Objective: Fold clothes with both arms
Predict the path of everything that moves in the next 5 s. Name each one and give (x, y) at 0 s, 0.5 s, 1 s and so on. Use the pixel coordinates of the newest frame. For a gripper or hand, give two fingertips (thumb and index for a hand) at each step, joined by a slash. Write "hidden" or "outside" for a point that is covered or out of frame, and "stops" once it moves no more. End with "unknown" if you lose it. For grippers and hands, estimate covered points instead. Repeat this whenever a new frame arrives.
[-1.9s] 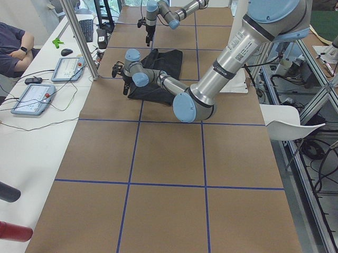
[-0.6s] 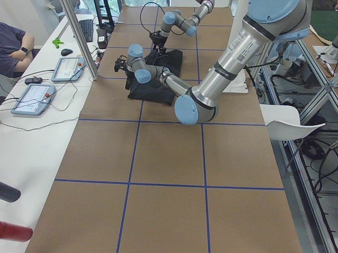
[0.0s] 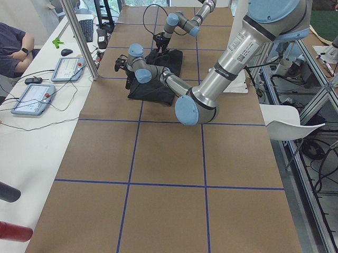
robot's right gripper: (161, 56)/(157, 51) (161, 56)/(159, 54) (159, 55)/(157, 52) (160, 56)/(157, 52) (160, 56)/(158, 54) (157, 52)/(157, 52) (153, 51)/(153, 51) (154, 52)/(154, 52) (161, 54)/(156, 49) (164, 57)/(158, 52) (161, 56)/(157, 53)

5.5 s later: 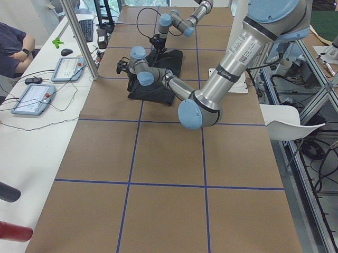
robot's left gripper: (130, 91)/(133, 81) (130, 91)/(133, 80) (129, 90)/(133, 80) (130, 90)/(133, 80) (130, 90)/(133, 80) (132, 90)/(136, 79) (151, 92)/(154, 81) (166, 98)/(169, 87) (169, 102)/(173, 92) (169, 103)/(172, 95) (169, 102)/(171, 97)
robot's right gripper: (159, 55)/(157, 53) (158, 54)/(158, 54) (155, 51)/(155, 51) (150, 52)/(150, 52) (146, 52)/(146, 51) (144, 46)/(141, 42) (146, 42)/(142, 36) (151, 38)/(146, 33) stops

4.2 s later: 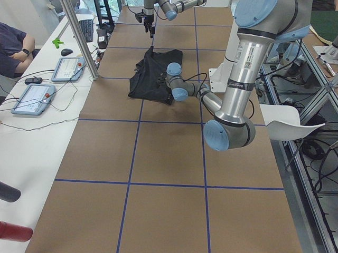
black garment: (156, 76) (156, 76) (156, 76) (155, 76) (150, 78) (144, 80) (139, 83) stops
robot's left gripper: (169, 103)/(173, 93) (169, 102)/(172, 96) (169, 102)/(171, 98) (165, 101)/(165, 101) (144, 105)/(145, 104) (113, 102)/(113, 102) (103, 97)/(104, 97) (98, 92)/(105, 85) (121, 93)/(126, 82) (156, 91)/(157, 80) (175, 91)/(172, 80)

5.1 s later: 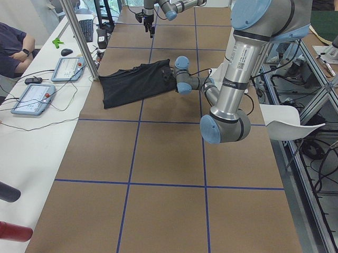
black garment: (137, 84) (137, 84) (137, 84) (137, 84) (137, 84) (137, 84) (137, 84) (137, 84) (139, 85) (144, 86) (149, 88)
robot's left gripper: (177, 91)/(173, 80) (182, 88)/(177, 78) (182, 87)/(178, 80) (181, 86)/(179, 82) (181, 86)/(178, 78) (181, 87)/(176, 77) (179, 87)/(174, 77) (175, 84)/(174, 80) (177, 83)/(177, 83) (184, 85)/(184, 85) (187, 92)/(187, 92)
robot's right gripper: (152, 38)/(147, 32) (151, 37)/(147, 32) (151, 38)/(147, 32) (151, 38)/(147, 32) (151, 38)/(147, 32) (152, 38)/(147, 33) (152, 38)/(147, 33) (152, 38)/(147, 33) (152, 38)/(147, 33) (154, 40)/(151, 35) (167, 52)/(167, 47)

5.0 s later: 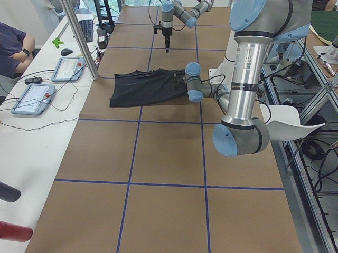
black garment: (149, 88) (149, 88) (149, 88) (149, 88) (149, 88) (149, 88) (149, 88) (149, 88) (154, 85) (158, 82) (162, 80)
robot's left gripper: (187, 92)/(187, 92) (187, 92)/(187, 92) (187, 92)/(187, 92) (187, 92)/(187, 91) (187, 91)/(187, 91) (187, 91)/(187, 91) (187, 91)/(187, 91) (187, 91)/(187, 91) (187, 91)/(187, 91) (188, 89)/(188, 89) (198, 79)/(198, 78)
robot's right gripper: (167, 52)/(166, 46) (174, 66)/(177, 61) (170, 73)/(175, 68) (171, 75)/(175, 69) (171, 74)/(174, 69) (172, 74)/(175, 70) (172, 74)/(174, 71) (173, 74)/(174, 71) (173, 73)/(173, 73) (176, 68)/(177, 68) (190, 55)/(190, 55)

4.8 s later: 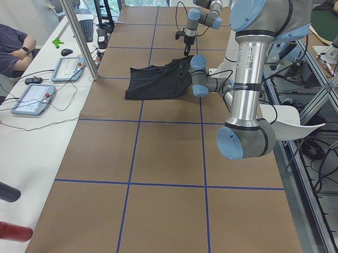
black garment: (162, 81) (164, 79) (164, 78) (161, 78) (158, 78) (156, 78) stops
person's hand with wristwatch: (14, 51)/(10, 54) (14, 51)/(10, 54) (14, 51)/(10, 54) (14, 51)/(10, 54) (14, 51)/(10, 54) (14, 51)/(10, 54) (12, 50)/(9, 54) (11, 49)/(9, 54) (10, 47)/(8, 52) (10, 45)/(7, 49) (10, 42)/(7, 45)
robot's left gripper: (194, 83)/(194, 83) (199, 72)/(199, 71) (184, 67)/(184, 67) (165, 70)/(165, 69) (151, 74)/(151, 74) (142, 80)/(142, 80) (139, 84)/(139, 84) (134, 85)/(134, 77) (133, 87)/(135, 76) (134, 90)/(136, 79) (131, 93)/(135, 82)
robot's right gripper: (186, 59)/(186, 59) (190, 51)/(190, 51) (175, 52)/(175, 52) (166, 57)/(166, 57) (160, 58)/(161, 58) (154, 61)/(154, 61) (150, 63)/(150, 62) (145, 62)/(149, 58) (160, 70)/(163, 63) (167, 75)/(168, 71) (161, 76)/(161, 76)

